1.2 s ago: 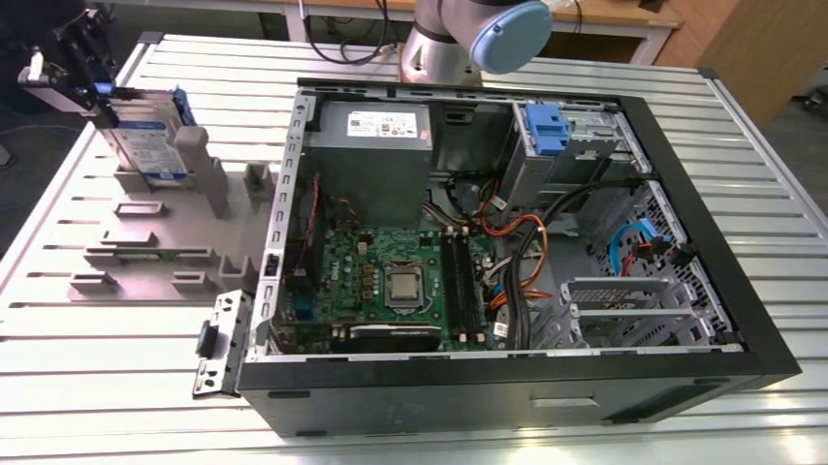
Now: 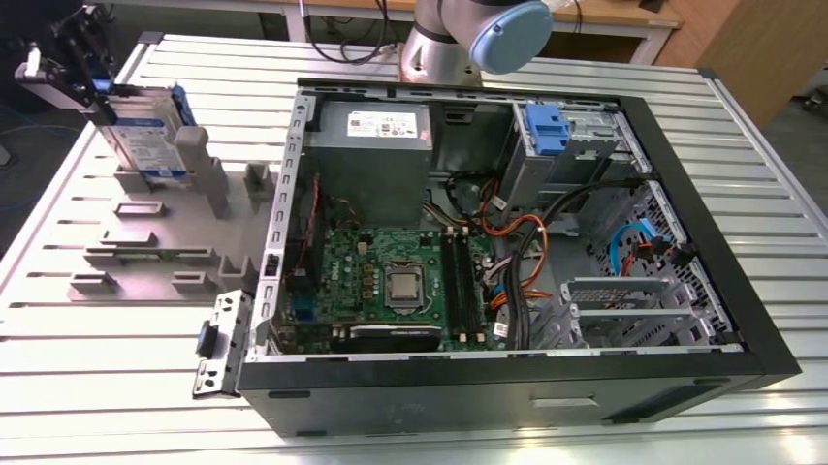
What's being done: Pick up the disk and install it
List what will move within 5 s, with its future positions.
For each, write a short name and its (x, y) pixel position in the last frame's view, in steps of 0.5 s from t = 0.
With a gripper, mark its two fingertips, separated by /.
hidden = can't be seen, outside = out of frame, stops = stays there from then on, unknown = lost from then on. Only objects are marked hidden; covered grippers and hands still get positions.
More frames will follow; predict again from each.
black two-finger gripper: (109, 125)/(115, 108) (108, 124)/(114, 108) (106, 123)/(113, 106) (106, 121)/(113, 105) (104, 119)/(111, 103) (104, 118)/(110, 101) (103, 116)/(109, 99) (101, 114)/(108, 97) stops

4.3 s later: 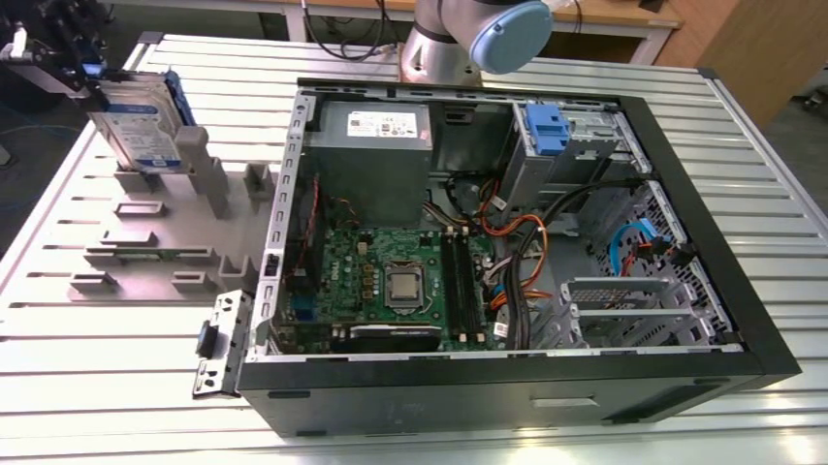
hard disk in blue caddy: (142, 121) (141, 120) (141, 118) (140, 116) (140, 115) (140, 114) (139, 112) (137, 109) (136, 106) stops
black two-finger gripper: (100, 111)/(106, 94) (99, 109)/(105, 93) (98, 108)/(104, 91) (97, 106)/(103, 89) (96, 105)/(103, 88) (95, 104)/(101, 87) (93, 101)/(100, 84) (91, 97)/(98, 81) (89, 93)/(96, 76) (87, 90)/(94, 73) (85, 87)/(92, 70)

